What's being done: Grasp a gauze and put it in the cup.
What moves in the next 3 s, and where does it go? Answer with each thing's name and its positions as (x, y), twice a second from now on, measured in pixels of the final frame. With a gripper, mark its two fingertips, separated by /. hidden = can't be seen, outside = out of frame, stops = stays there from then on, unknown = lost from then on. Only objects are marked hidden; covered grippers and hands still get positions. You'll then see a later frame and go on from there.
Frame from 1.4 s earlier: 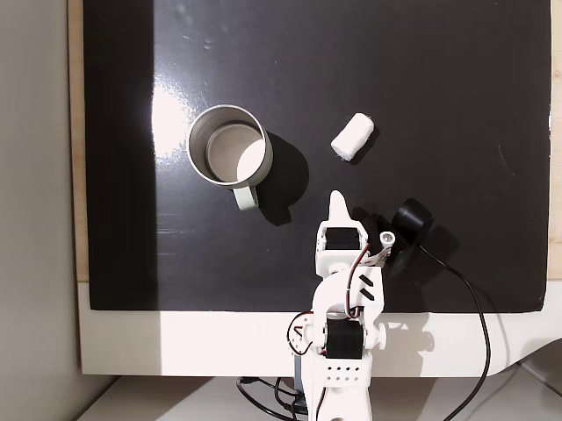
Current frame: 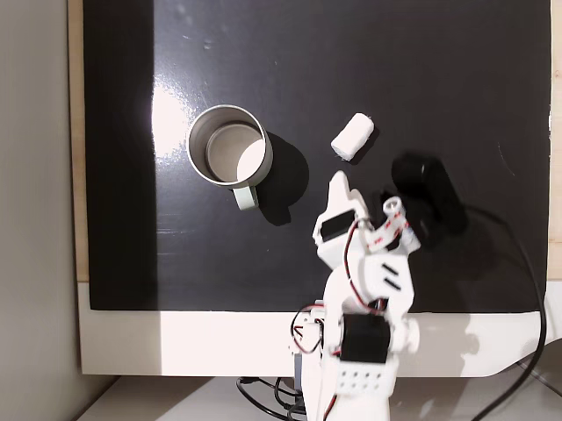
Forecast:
white robot gripper: (339, 172)/(342, 178) (350, 139)/(367, 161) (349, 136)/(365, 155) (348, 134)/(363, 149) (349, 134)/(364, 147) (258, 137)/(276, 148) (215, 150)/(237, 160)

